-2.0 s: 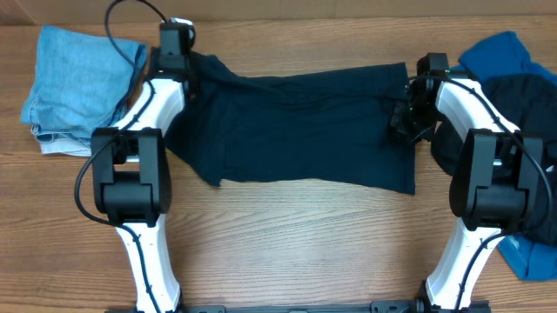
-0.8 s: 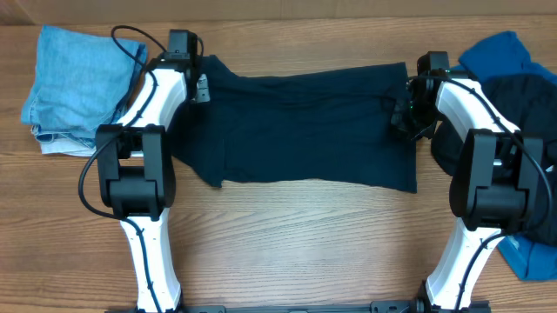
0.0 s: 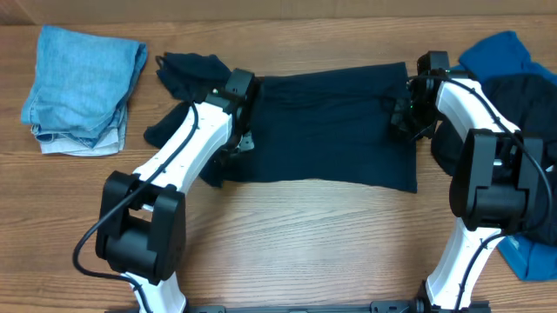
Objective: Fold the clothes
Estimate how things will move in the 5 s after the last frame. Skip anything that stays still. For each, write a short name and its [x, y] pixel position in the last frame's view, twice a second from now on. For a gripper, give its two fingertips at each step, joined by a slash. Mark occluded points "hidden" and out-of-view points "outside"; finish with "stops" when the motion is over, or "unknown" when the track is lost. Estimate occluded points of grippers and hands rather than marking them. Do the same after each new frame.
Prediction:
dark navy T-shirt: [290, 124] [290, 124] [287, 124] [283, 126] [280, 129] [280, 129] [280, 129] [280, 129] [280, 129] [281, 130] [286, 136]
robot's left gripper: [215, 154]/[236, 149] [214, 153]/[216, 152] [189, 163]/[191, 163] [168, 214]/[170, 214] [124, 241]/[163, 225] [105, 214]/[131, 190] [206, 168]/[206, 168] [197, 208]/[197, 208] [195, 216]/[195, 216] [196, 208]/[197, 208] [190, 213]/[191, 212]
robot's right gripper: [393, 132]/[401, 135] [393, 133]/[401, 135] [393, 133]/[401, 135] [394, 134]/[402, 136] [394, 134]/[403, 136] [394, 133]/[403, 136] [394, 133]/[404, 136] [394, 133]/[404, 136] [410, 115]/[414, 116] [402, 162]/[402, 162] [415, 197]/[415, 197]

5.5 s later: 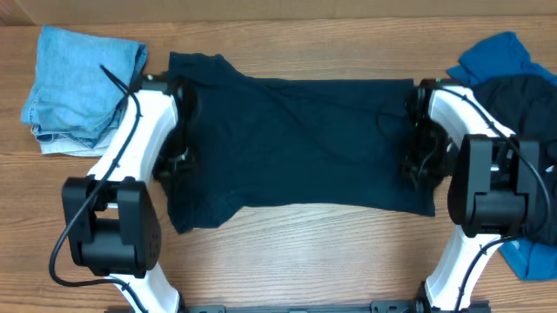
robot's left gripper: [170, 190]/[176, 188] [172, 98]/[194, 92] [183, 120]/[205, 115] [183, 122]/[205, 117] [183, 122]/[205, 117] [183, 122]/[205, 117] [182, 112]/[205, 107] [171, 48]/[171, 47] [176, 81]/[176, 81] [176, 61]/[176, 61] [181, 76]/[181, 76]
robot's right gripper: [417, 188]/[432, 192] [404, 87]/[419, 92] [406, 117]/[417, 121] [403, 113]/[415, 118] [410, 87]/[410, 87] [410, 33]/[412, 34] [394, 25]/[410, 36] [393, 62]/[402, 66] [394, 84]/[401, 87] stops

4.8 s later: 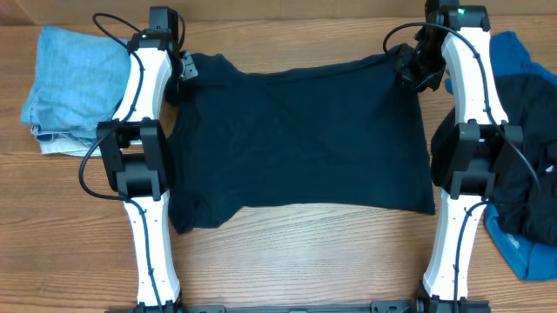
dark navy T-shirt: [296, 137] [296, 137] [296, 136] [296, 136] [295, 136] [296, 135] [297, 134] [297, 134] [301, 128] [305, 123] [305, 122]
robot's left gripper: [180, 79]/[180, 79] [183, 76]/[183, 76] [179, 55]/[179, 55] [179, 61]/[179, 61] [178, 63]/[179, 63] [178, 66]/[179, 65] [178, 68]/[179, 67] [176, 68]/[178, 68] [174, 71]/[177, 71] [132, 32]/[171, 22] [162, 40]/[208, 23]
robot's right gripper: [395, 86]/[402, 89] [397, 86]/[403, 89] [394, 70]/[409, 76] [358, 77]/[358, 77] [340, 76]/[340, 76] [345, 48]/[345, 48] [387, 55]/[387, 55] [380, 59]/[380, 59] [403, 57]/[403, 57] [398, 35]/[432, 46] [441, 77]/[476, 100]

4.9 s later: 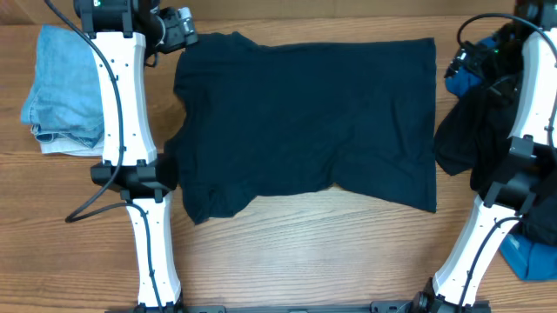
dark navy T-shirt: [305, 122] [305, 122] [305, 122] [305, 122] [305, 122] [305, 122] [304, 119] [302, 114] [301, 110] [294, 110] [293, 110]
robot's left gripper: [152, 53]/[193, 36] [162, 128]/[212, 116] [181, 192]/[222, 177] [172, 184]/[210, 165] [175, 212]/[212, 192] [188, 222]/[211, 205] [198, 218]/[198, 217] [183, 184]/[183, 184] [173, 171]/[175, 170] [172, 168]/[180, 163] [189, 196]/[212, 185]
robot's right gripper: [445, 78]/[481, 101] [435, 116]/[477, 140] [413, 180]/[448, 205] [411, 191]/[428, 203] [411, 189]/[428, 201] [411, 186]/[428, 198] [419, 194]/[419, 194] [421, 185]/[421, 185] [421, 161]/[421, 161] [430, 135]/[430, 135] [430, 135]/[430, 135]

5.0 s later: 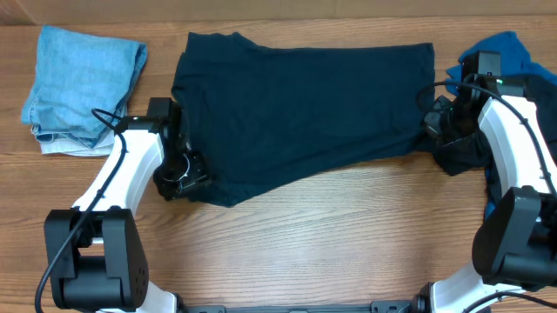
dark navy T-shirt: [293, 110] [293, 110] [293, 110] [294, 109] [295, 106] [296, 103] [298, 100] [298, 96] stops
robot's left gripper: [188, 196]/[210, 185] [196, 186]/[213, 187] [188, 183]/[202, 185] [191, 185]/[197, 185] [192, 176]/[192, 177] [174, 153]/[174, 153] [168, 143]/[168, 143] [161, 121]/[161, 121] [163, 111]/[163, 111] [154, 100]/[181, 97] [197, 111]/[197, 111]
robot's right gripper: [430, 135]/[430, 135] [430, 135]/[430, 135] [430, 135]/[430, 135] [430, 135]/[430, 135] [430, 135]/[430, 135] [435, 136]/[435, 136] [437, 130]/[437, 130] [431, 116]/[431, 116] [427, 110]/[427, 110] [410, 90]/[437, 105] [420, 117]/[420, 117]

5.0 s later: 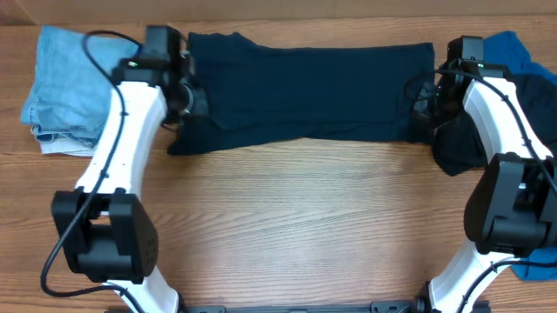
robot's left gripper: [197, 111]/[197, 111] [226, 132]/[226, 132] [220, 121]/[221, 121] [209, 104]/[232, 117] [218, 115]/[235, 129] [215, 116]/[216, 117] [209, 81]/[222, 89] [214, 106]/[227, 108] [223, 128]/[229, 128] [224, 127]/[225, 127] [223, 130]/[223, 130]
robot's right gripper: [420, 117]/[420, 117] [415, 123]/[415, 123] [415, 123]/[415, 123] [415, 123]/[415, 123] [415, 121]/[415, 121] [415, 121]/[415, 121] [415, 120]/[415, 120] [408, 99]/[415, 102] [382, 119]/[382, 119] [367, 130]/[367, 130] [365, 109]/[365, 109]

